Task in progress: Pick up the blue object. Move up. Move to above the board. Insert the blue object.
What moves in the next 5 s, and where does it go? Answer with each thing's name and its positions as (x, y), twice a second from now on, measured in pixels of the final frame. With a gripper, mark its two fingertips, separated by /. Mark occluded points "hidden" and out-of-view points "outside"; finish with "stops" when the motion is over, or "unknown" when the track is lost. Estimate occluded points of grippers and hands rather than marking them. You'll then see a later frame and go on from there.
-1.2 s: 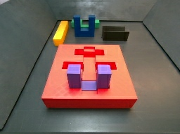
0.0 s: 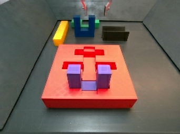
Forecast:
blue U-shaped block: (84, 26) (84, 26) (85, 26) (86, 26) (86, 25) (87, 23) (87, 19) (87, 8) hidden (89, 0) (73, 0)
gripper: (104, 14)/(87, 14) (103, 17)/(86, 16) (102, 20)/(85, 19) (97, 20)/(90, 20) (97, 20)/(90, 19) (99, 20)/(91, 20) (99, 19)/(92, 19) outside outside outside outside

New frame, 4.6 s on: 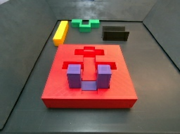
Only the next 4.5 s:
blue U-shaped block: (89, 0) (69, 0) (68, 2) (80, 3) (94, 15) (94, 28) (93, 39) (91, 39) (90, 42) (91, 46)
gripper: outside outside outside outside (115, 3)/(100, 3) (116, 27)/(103, 27) (111, 32)/(99, 31) (107, 33)/(96, 32) (108, 34)/(96, 33) (107, 43)/(96, 42)

